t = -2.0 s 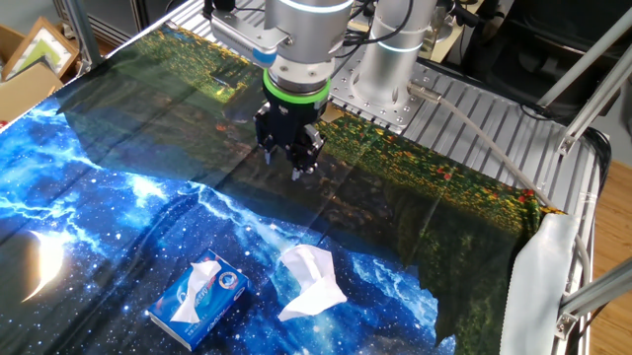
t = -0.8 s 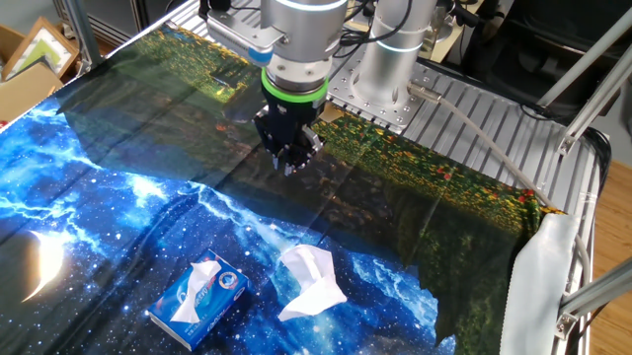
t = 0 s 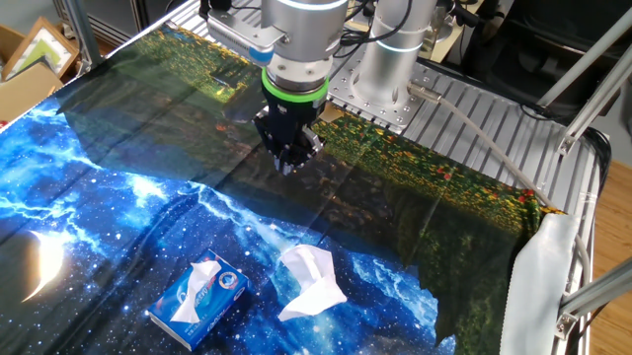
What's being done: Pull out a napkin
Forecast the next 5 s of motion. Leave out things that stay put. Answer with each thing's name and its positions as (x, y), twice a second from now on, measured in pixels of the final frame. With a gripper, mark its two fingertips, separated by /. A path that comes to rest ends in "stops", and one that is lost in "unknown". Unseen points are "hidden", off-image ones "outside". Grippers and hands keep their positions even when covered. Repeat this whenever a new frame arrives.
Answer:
black two-finger gripper: (276, 171)/(285, 176) (276, 171)/(285, 176) (279, 169)/(286, 173) (283, 169)/(289, 173) (284, 170)/(289, 173) (284, 170)/(289, 173) (284, 170)/(289, 173) (241, 199)/(247, 202) (202, 270)/(209, 274) (202, 270)/(209, 274) (204, 261)/(211, 265)

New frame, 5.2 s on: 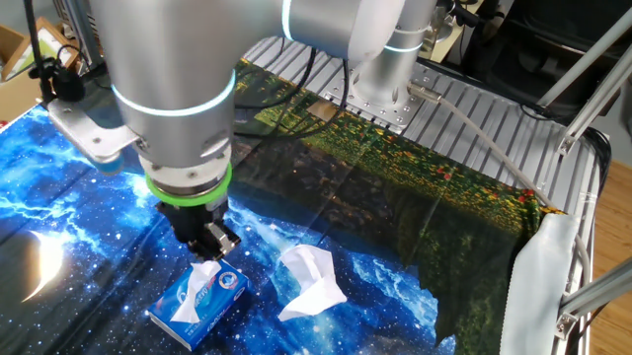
black two-finger gripper: (204, 257)/(211, 261) (204, 257)/(211, 261) (203, 256)/(210, 260) (203, 259)/(211, 263) (206, 271)/(214, 276) (204, 274)/(212, 279) (199, 286)/(207, 291) (198, 292)/(206, 297) (197, 302)/(204, 306) stops

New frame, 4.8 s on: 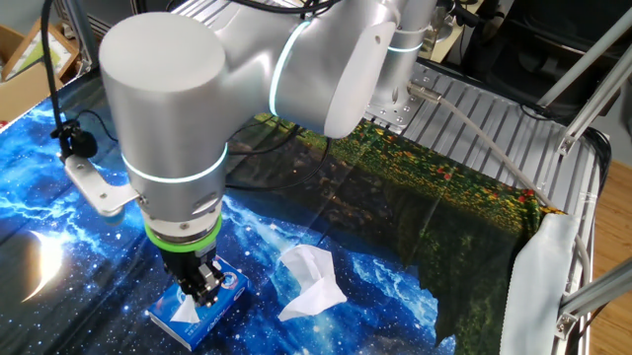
white paper napkin: (196, 292) (196, 293) (196, 293) (196, 293) (198, 285) (216, 274) (232, 265) (237, 261) stops
black two-finger gripper: (199, 300)/(204, 304) (197, 305)/(203, 309) (197, 305)/(203, 309) (197, 305)/(203, 309) (199, 277)/(205, 281) (220, 244)/(226, 248) (231, 223)/(237, 227) (233, 217)/(239, 220) (233, 217)/(239, 220) (233, 217)/(239, 220) (227, 220)/(233, 224)

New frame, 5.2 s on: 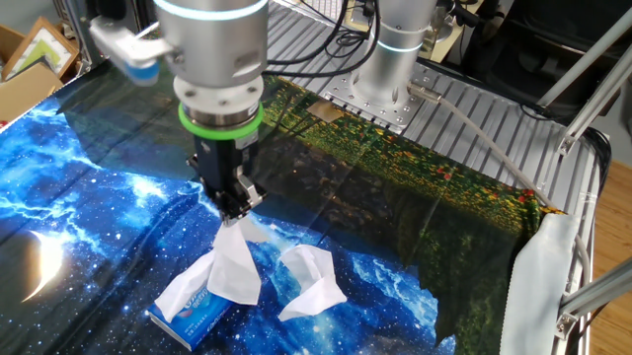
white paper napkin: (236, 262) (237, 262) (240, 232) (263, 223) (319, 201) (319, 193) (319, 191) (319, 191) (319, 191) (312, 198) (301, 209)
black two-finger gripper: (225, 222)/(231, 226) (225, 222)/(231, 226) (231, 201)/(237, 204) (255, 191)/(261, 194) (316, 167)/(322, 170) (318, 159)/(324, 163) (319, 157)/(325, 161) (319, 157)/(325, 161) (319, 157)/(325, 161) (314, 156)/(324, 162) (306, 154)/(322, 165)

